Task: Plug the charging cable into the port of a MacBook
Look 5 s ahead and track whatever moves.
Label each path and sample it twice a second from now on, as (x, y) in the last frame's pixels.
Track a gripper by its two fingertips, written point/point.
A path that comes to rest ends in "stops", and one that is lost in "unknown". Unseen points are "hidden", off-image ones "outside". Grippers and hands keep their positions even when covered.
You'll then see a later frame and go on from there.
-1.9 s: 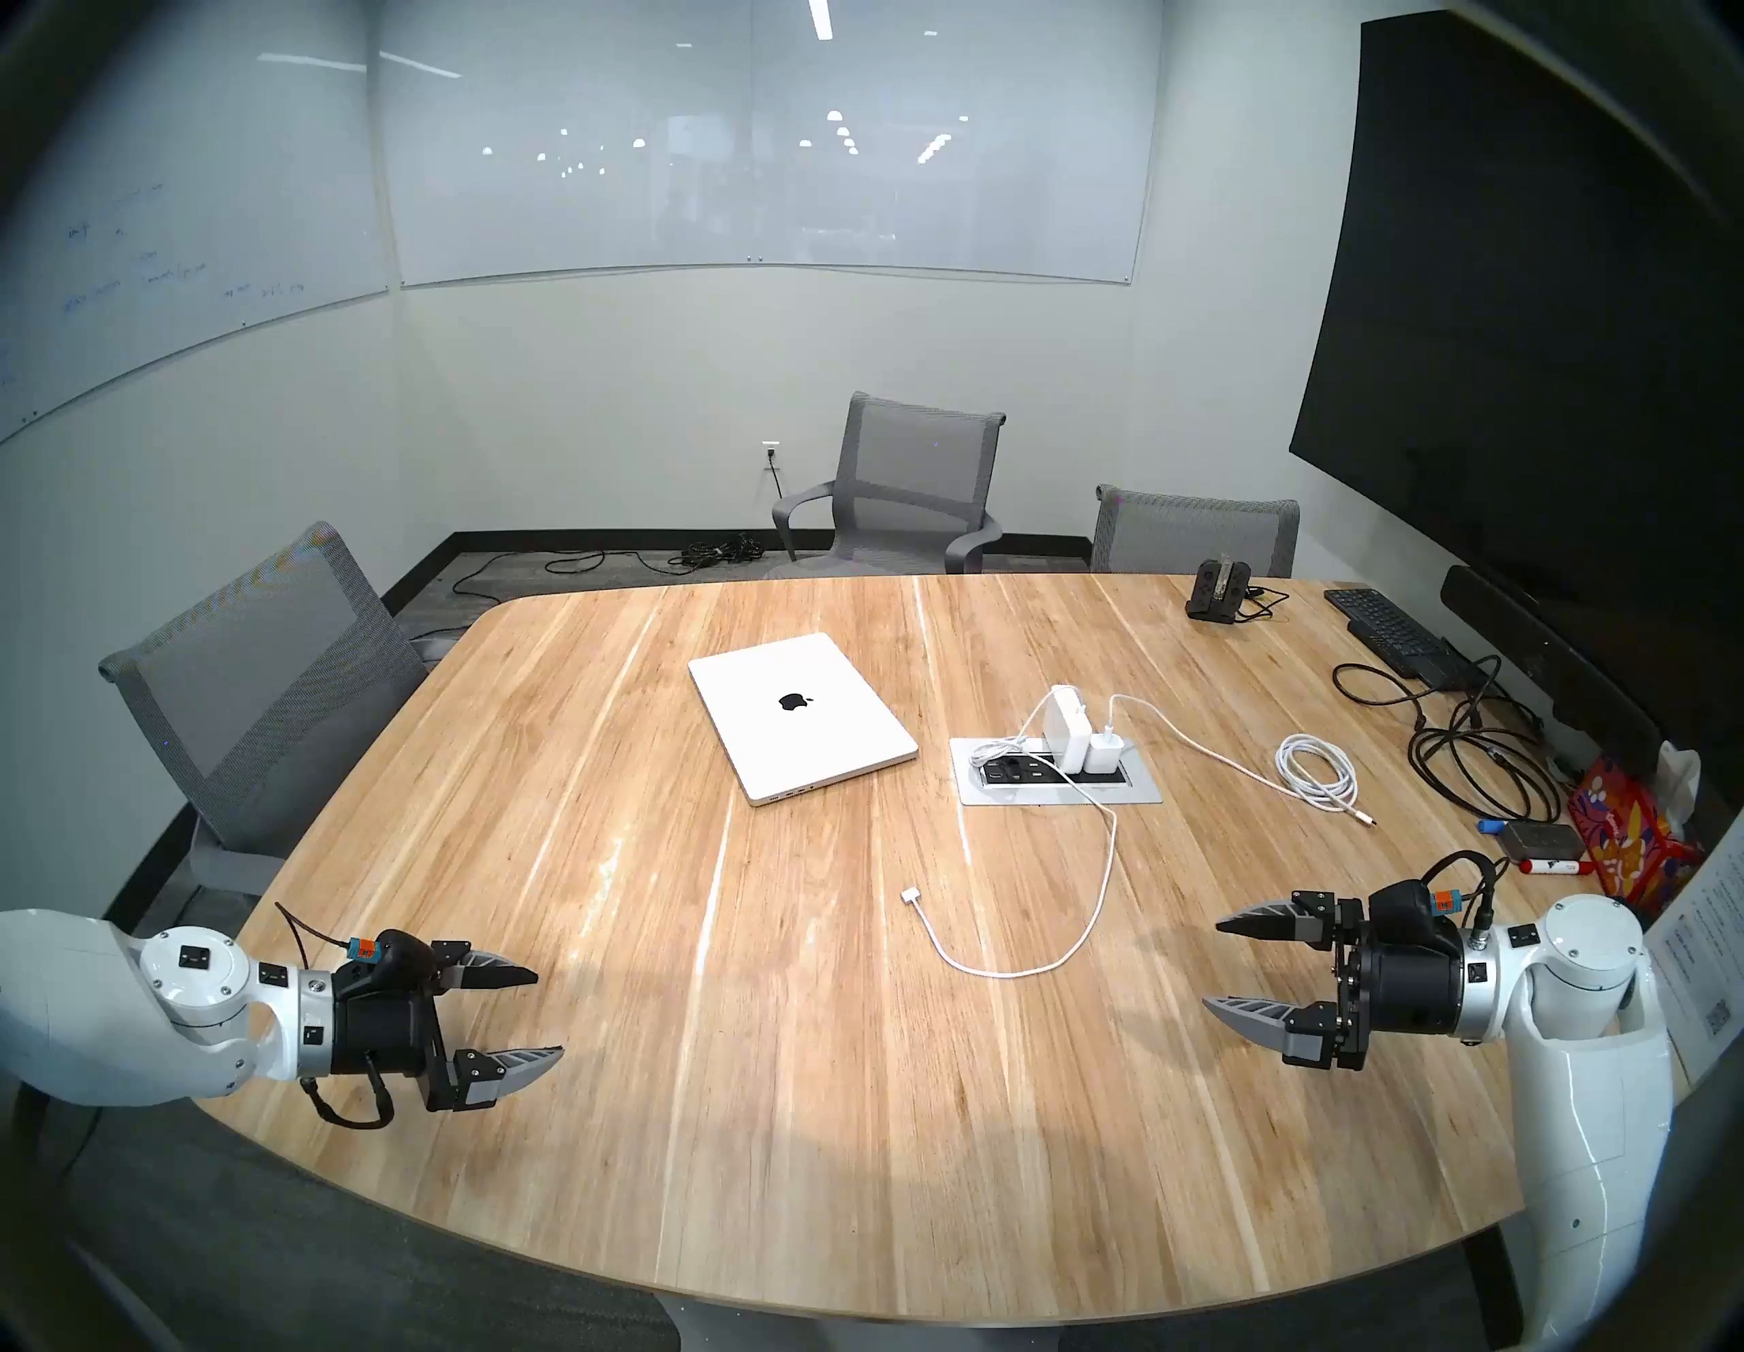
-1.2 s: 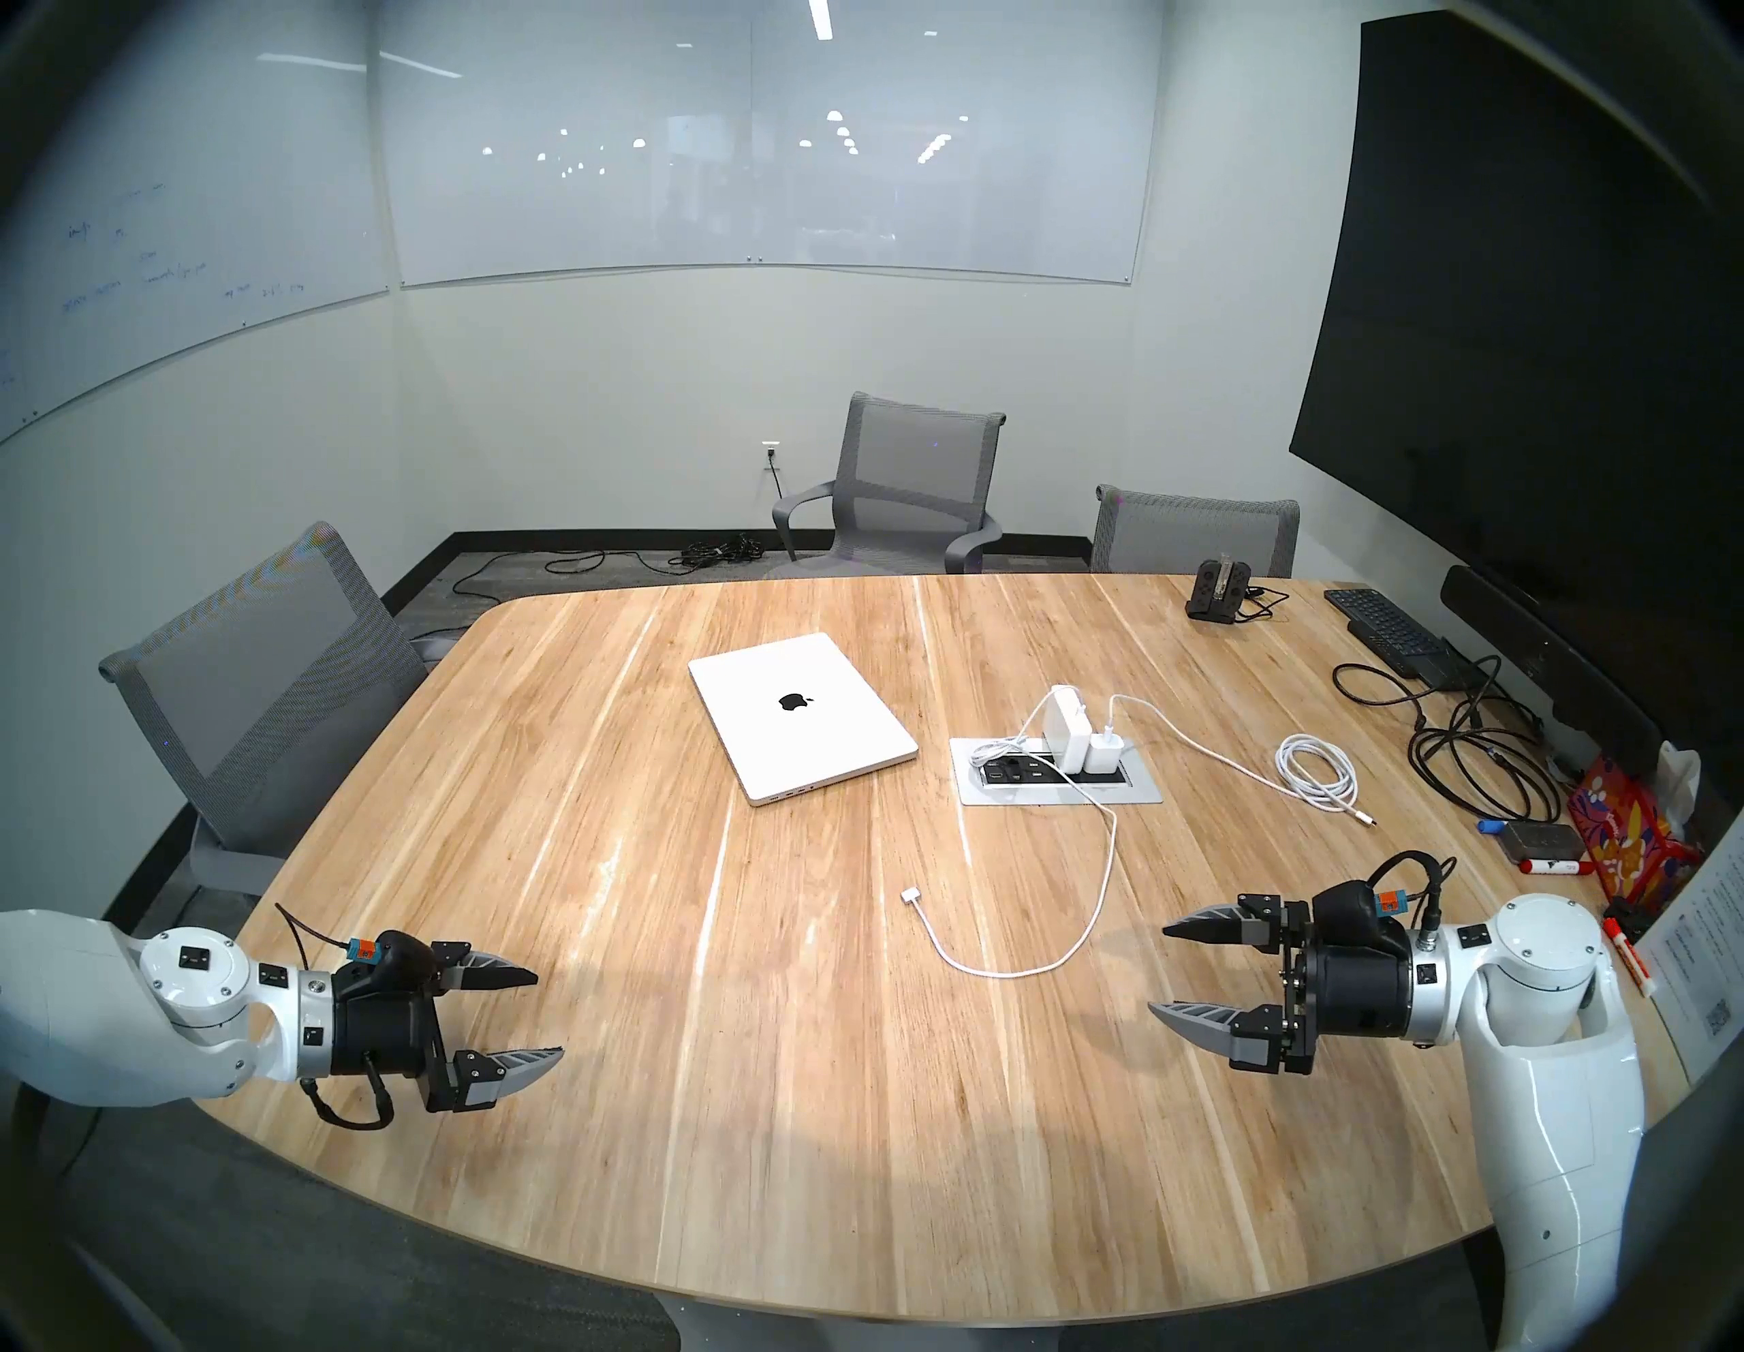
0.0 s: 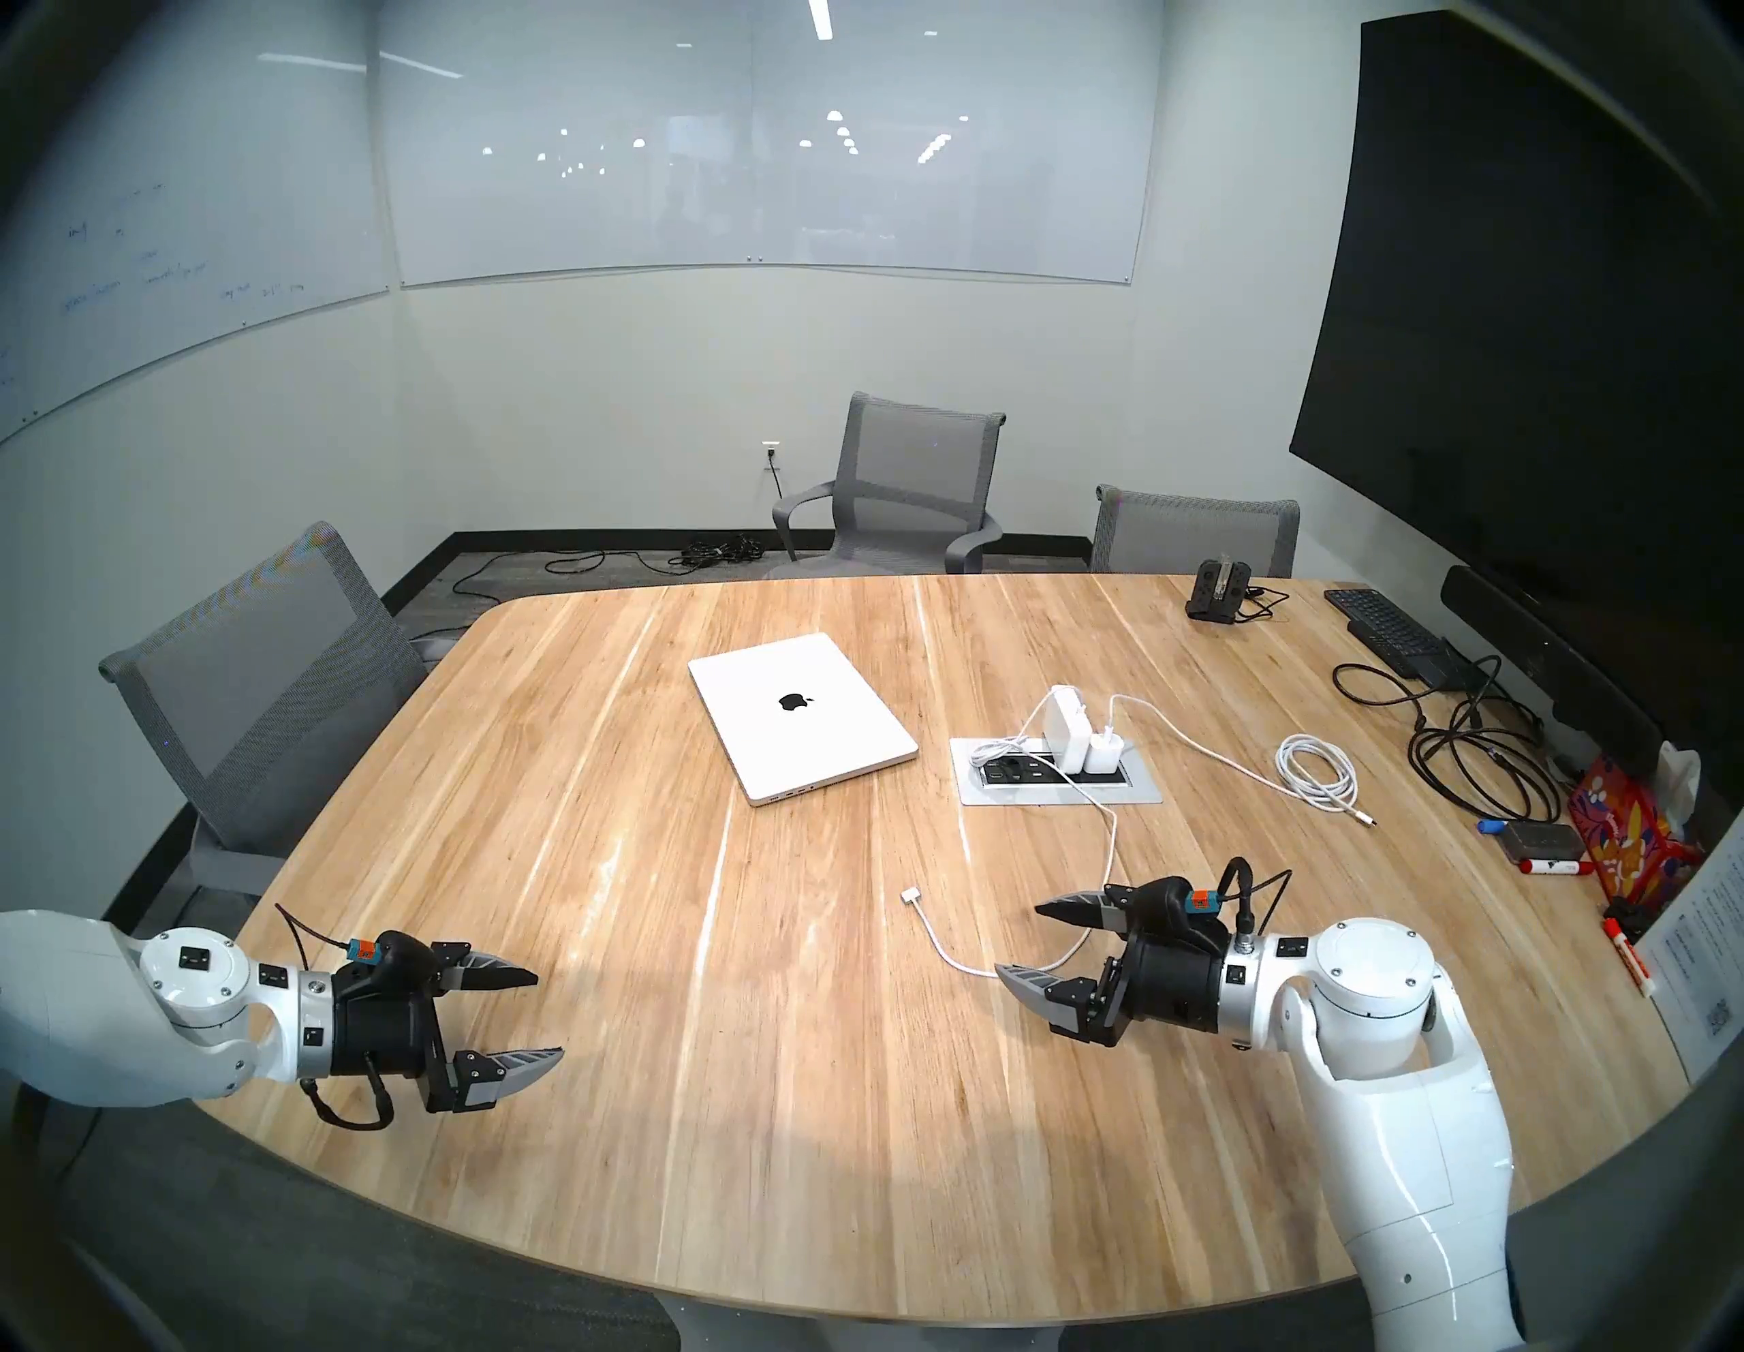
robot's right gripper: (1031, 909)/(993, 966) (1010, 925)/(966, 981) (988, 925)/(939, 979) (954, 915)/(901, 967) (948, 910)/(891, 956) (944, 913)/(886, 957) (956, 910)/(900, 950) (946, 909)/(905, 940) (932, 913)/(908, 931) (927, 912)/(903, 930) (911, 907)/(891, 923)

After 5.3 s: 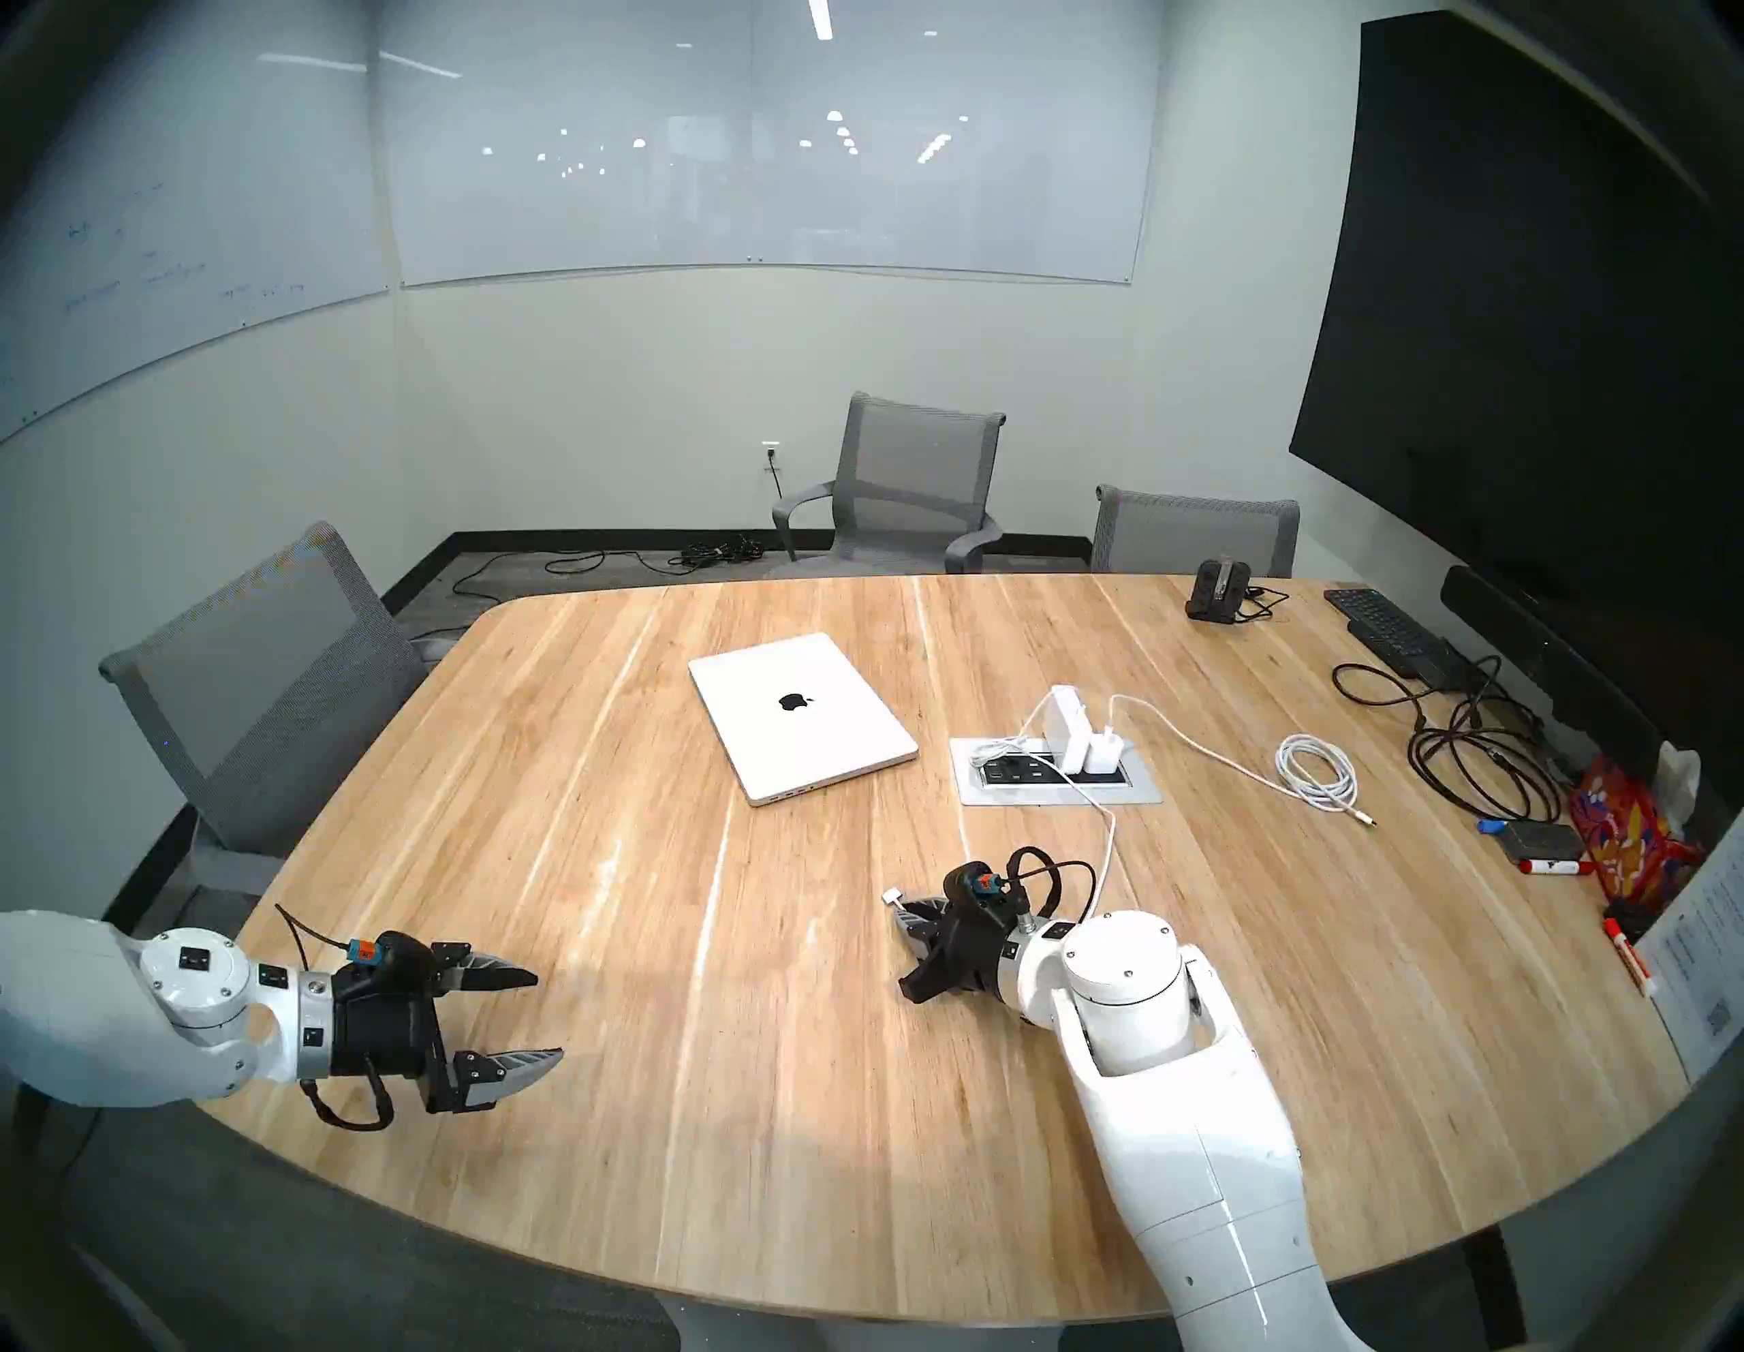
white charging cable: (1065, 899) (1063, 897) (1051, 893) (1036, 889) (1021, 884) (1006, 879) (996, 875) (986, 872) stops
robot's right gripper: (906, 908)/(889, 921) (897, 914)/(888, 921) (869, 920)/(867, 921) (832, 910)/(830, 912) (819, 892)/(816, 893) (797, 870)/(795, 871) (789, 857)/(787, 858) (777, 847)/(775, 847) (766, 848)/(763, 849) (769, 836)/(767, 836) (776, 825)/(773, 825)

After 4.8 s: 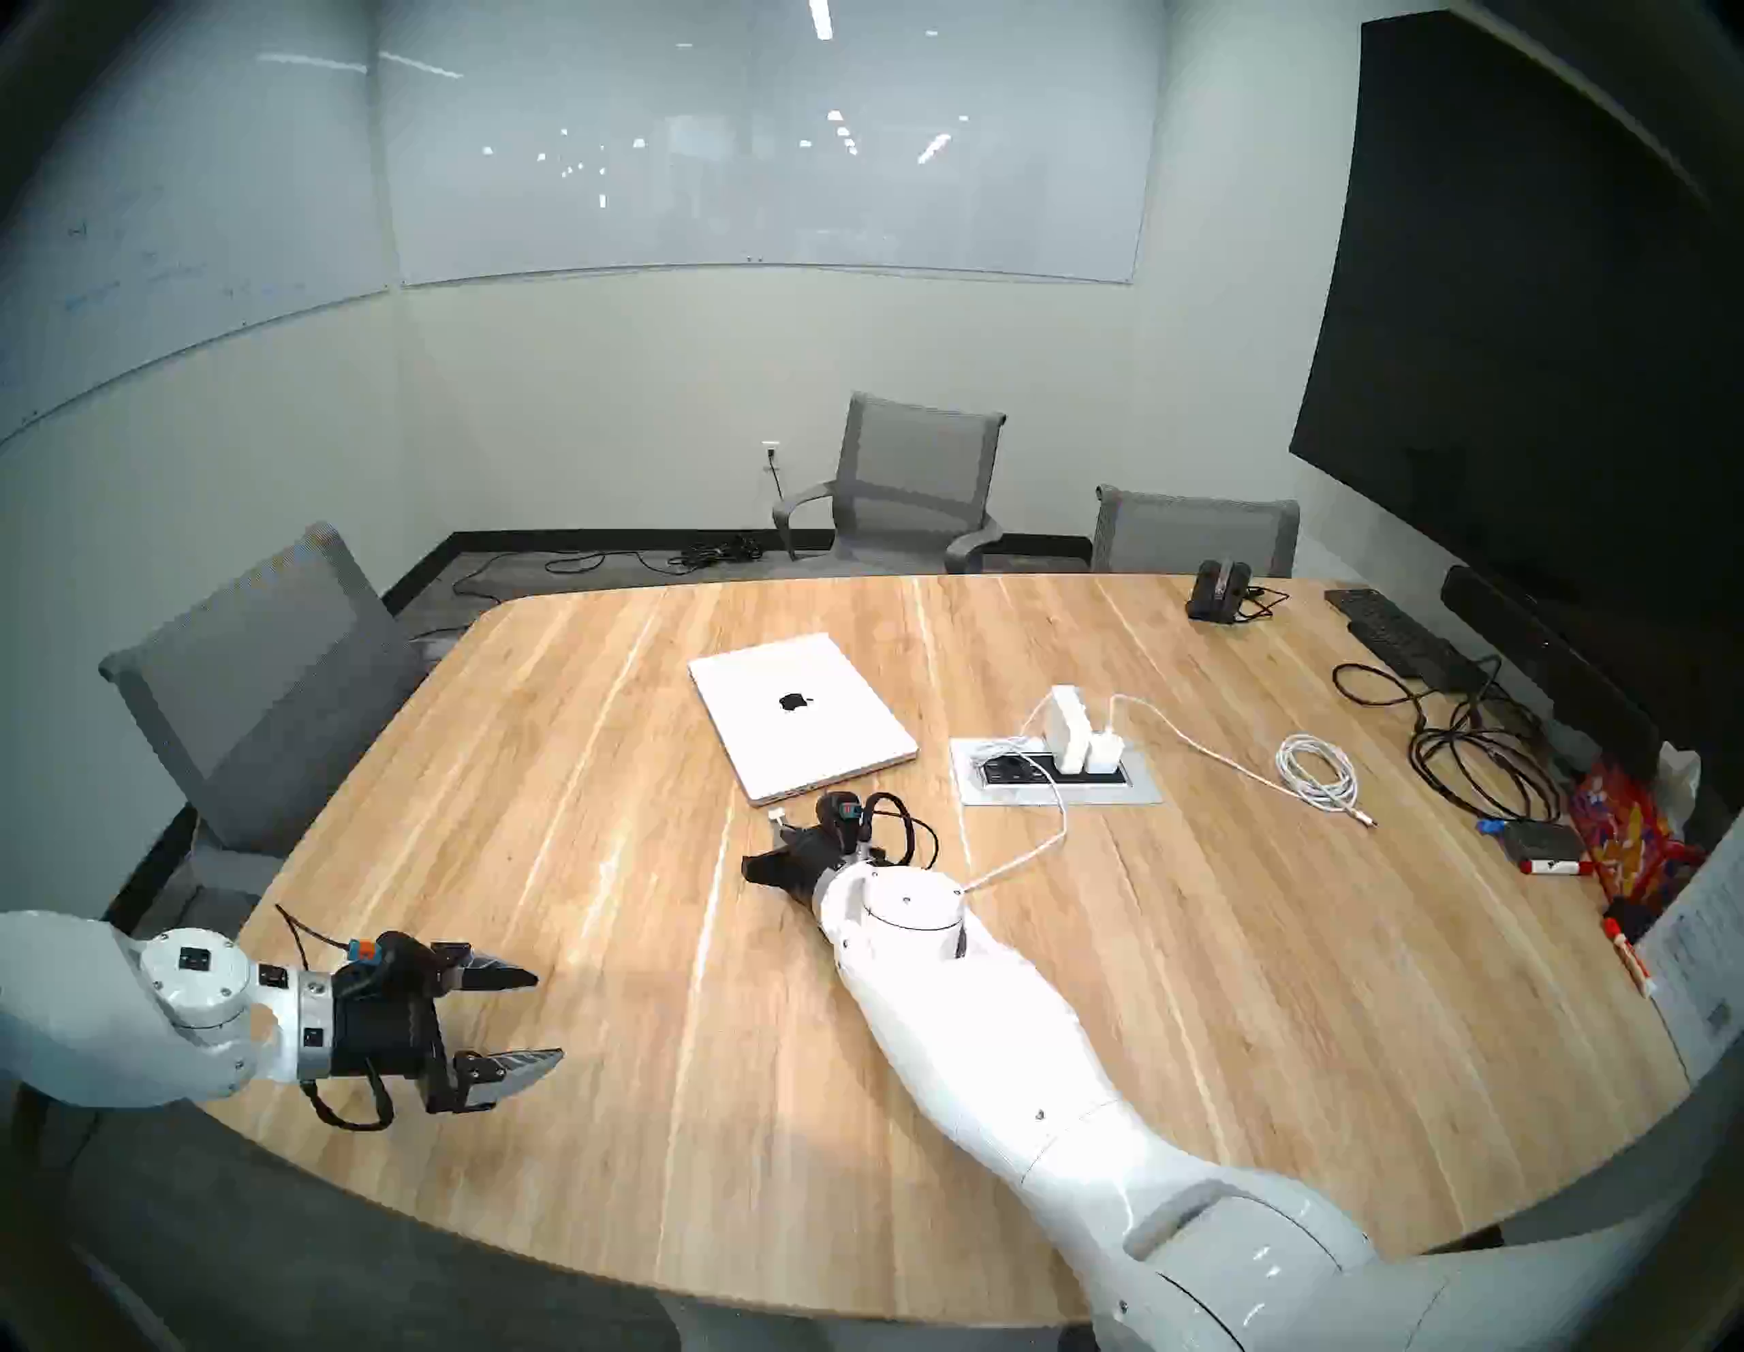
robot's right gripper: (776, 829)/(774, 829) (775, 820)/(773, 820) (777, 816)/(775, 816) (776, 815)/(773, 815) (771, 811)/(768, 811) (768, 809)/(766, 809) (768, 808)/(760, 808) (773, 807)/(760, 807) (771, 807)/(755, 806) (767, 805)/(749, 804) (775, 803)/(740, 802)

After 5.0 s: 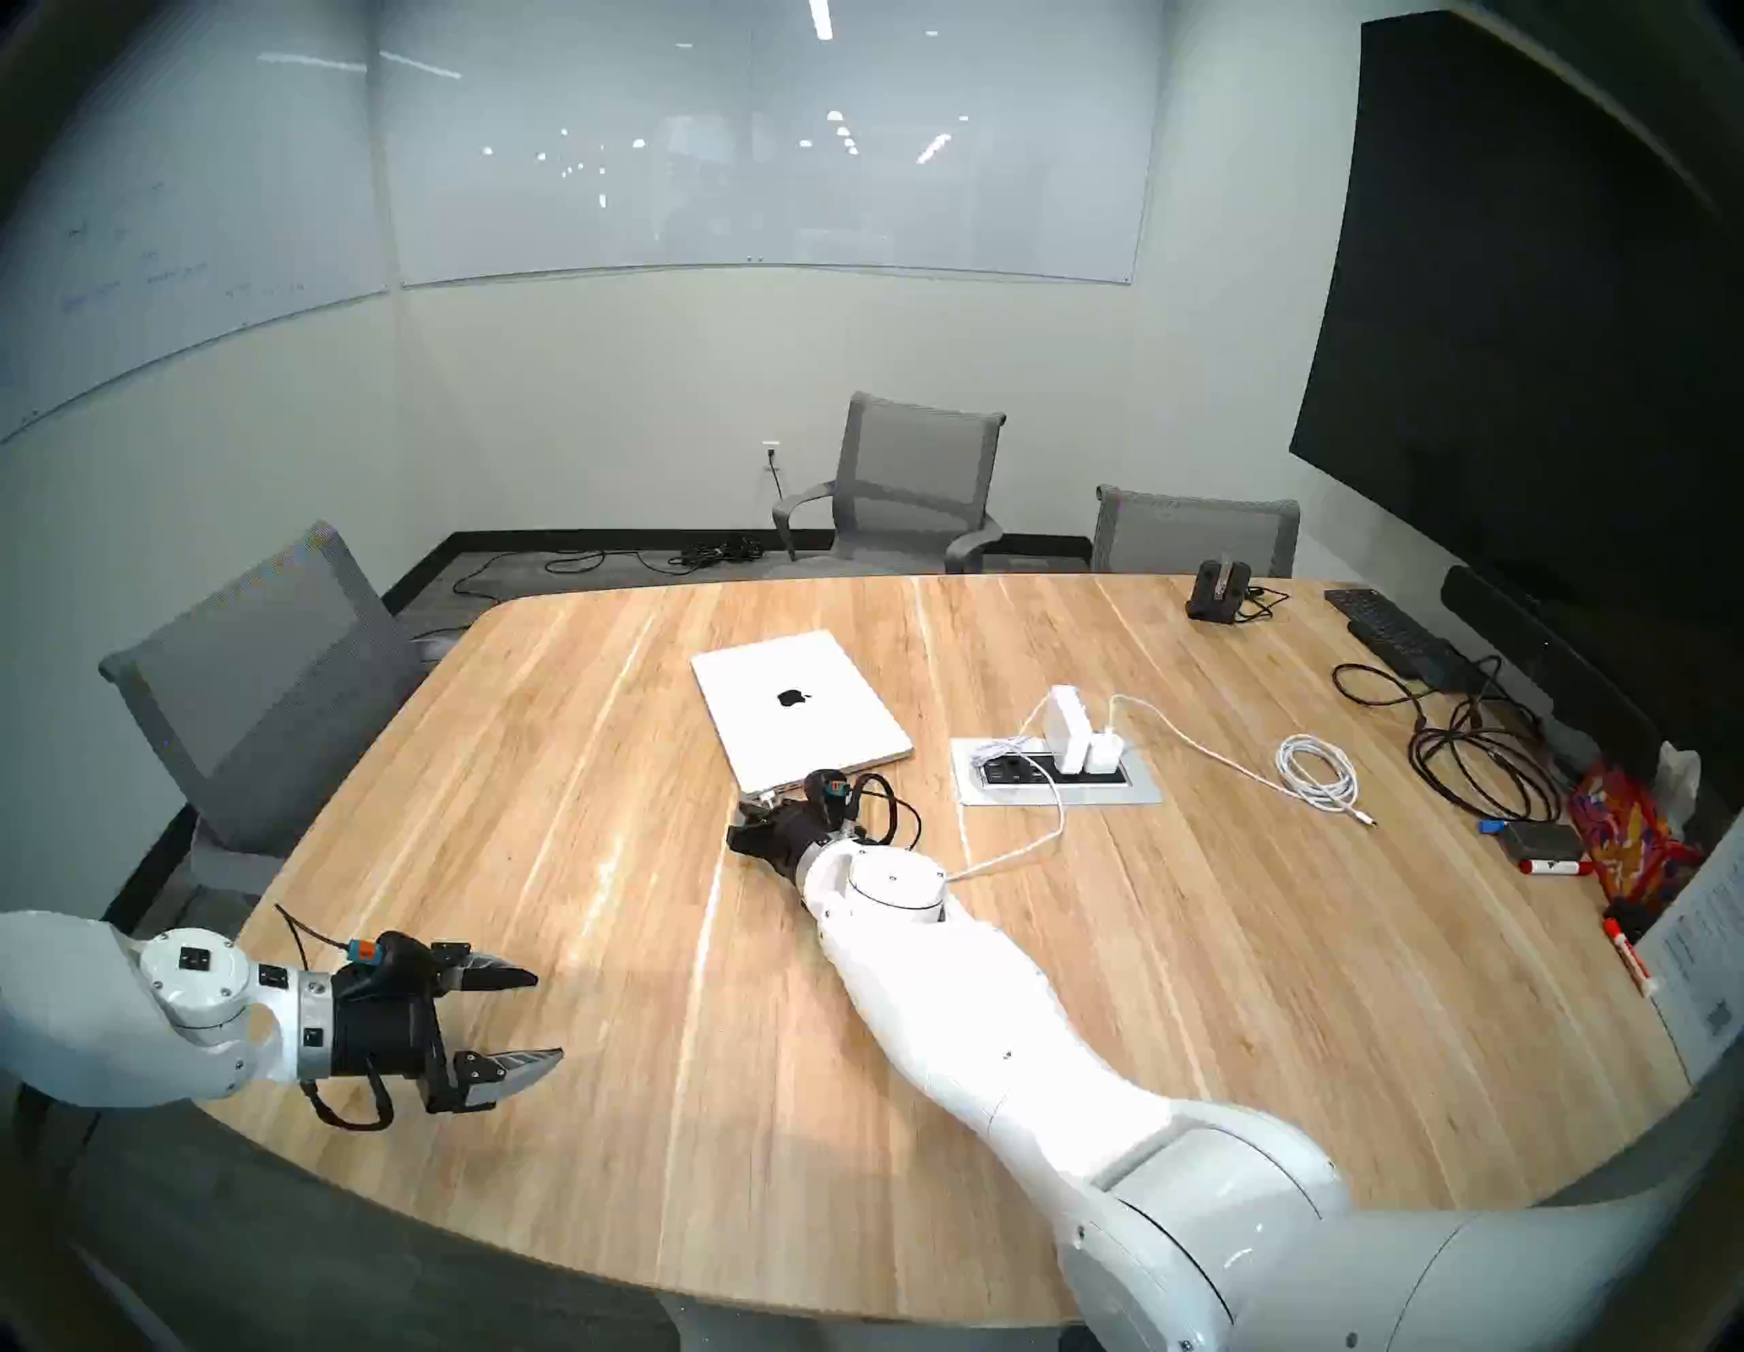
robot's right gripper: (775, 803)/(740, 802) (793, 805)/(734, 808) (804, 822)/(750, 833) (793, 827)/(762, 835) (790, 827)/(764, 834) (773, 830)/(758, 833) (755, 831)/(748, 832) (752, 833)/(749, 834) (760, 839)/(757, 839) stops

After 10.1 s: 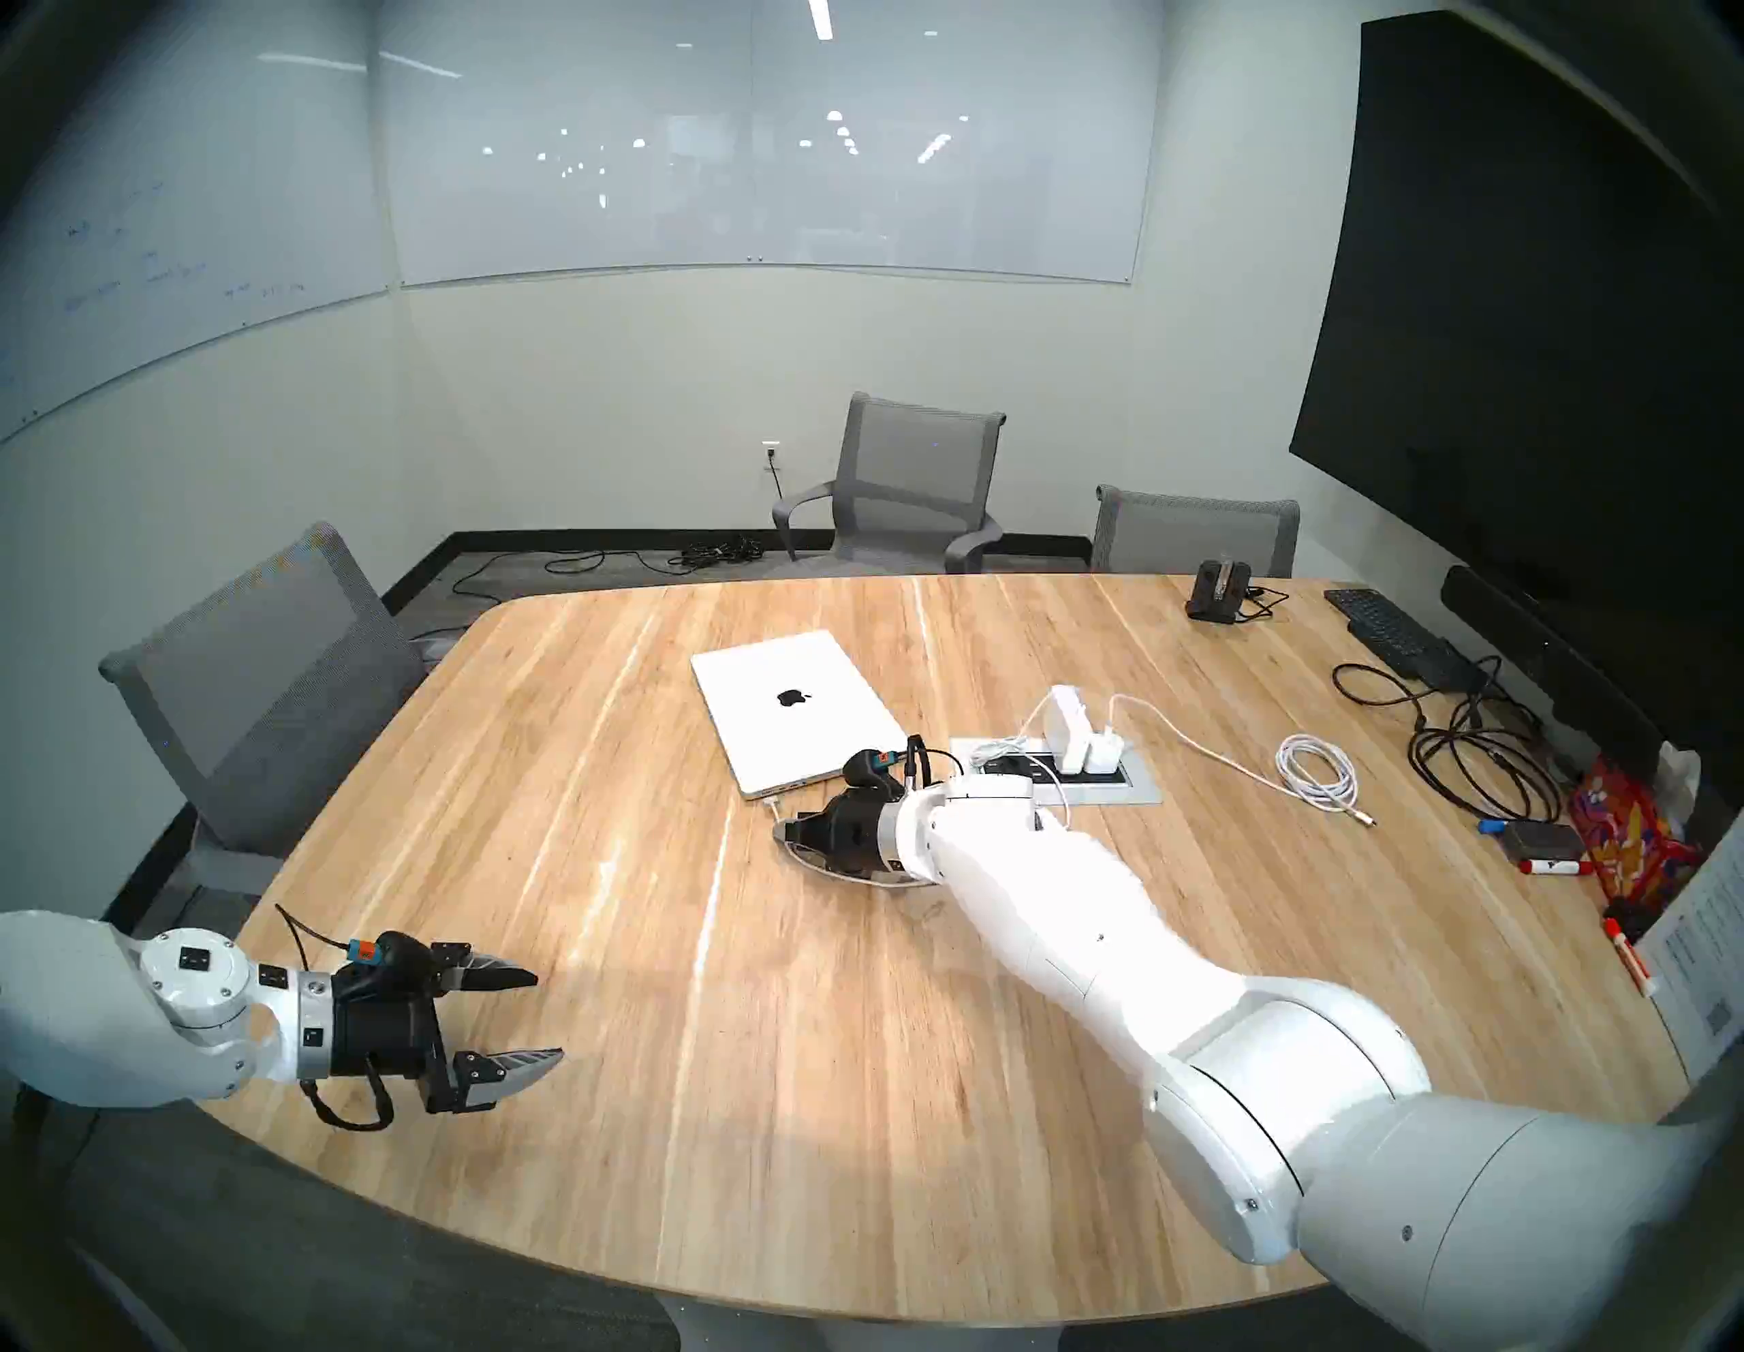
robot's right gripper: (773, 833)/(771, 833) (773, 831)/(770, 831) (770, 828)/(768, 828) (770, 829)/(768, 829) (773, 829)/(769, 829) (772, 827)/(767, 827) (762, 812)/(743, 812) (774, 812)/(732, 813) (778, 815)/(732, 824) (788, 819)/(740, 835) (798, 828)/(748, 852)

